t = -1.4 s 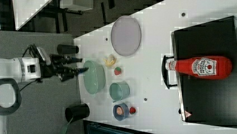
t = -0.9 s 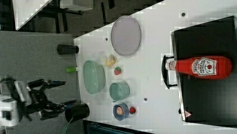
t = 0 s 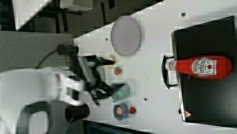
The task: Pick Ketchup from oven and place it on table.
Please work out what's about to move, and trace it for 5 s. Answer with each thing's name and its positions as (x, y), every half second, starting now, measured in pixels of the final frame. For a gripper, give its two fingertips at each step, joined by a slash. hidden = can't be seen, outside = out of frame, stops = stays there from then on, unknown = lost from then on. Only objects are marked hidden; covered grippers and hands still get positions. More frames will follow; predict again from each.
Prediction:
red plush ketchup bottle: (203, 67) (203, 67) (204, 68) (205, 69) (207, 70) (197, 72) (163, 66) (127, 60) (91, 54) (112, 68) (126, 74)
black robot gripper: (116, 63)/(125, 84) (162, 60)/(168, 86) (191, 59)/(194, 85) (198, 60)/(198, 82) (204, 61)/(202, 78) (195, 63)/(192, 79) (165, 58)/(165, 74) (128, 54)/(131, 68) (91, 49)/(98, 62) (112, 63)/(118, 74) (124, 69)/(130, 79)

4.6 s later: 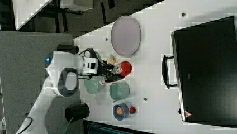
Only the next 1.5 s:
red plush ketchup bottle: (117, 72) (129, 75) (137, 76) (144, 77)
black robot gripper: (118, 67)/(124, 77) (124, 69)/(130, 79) stops

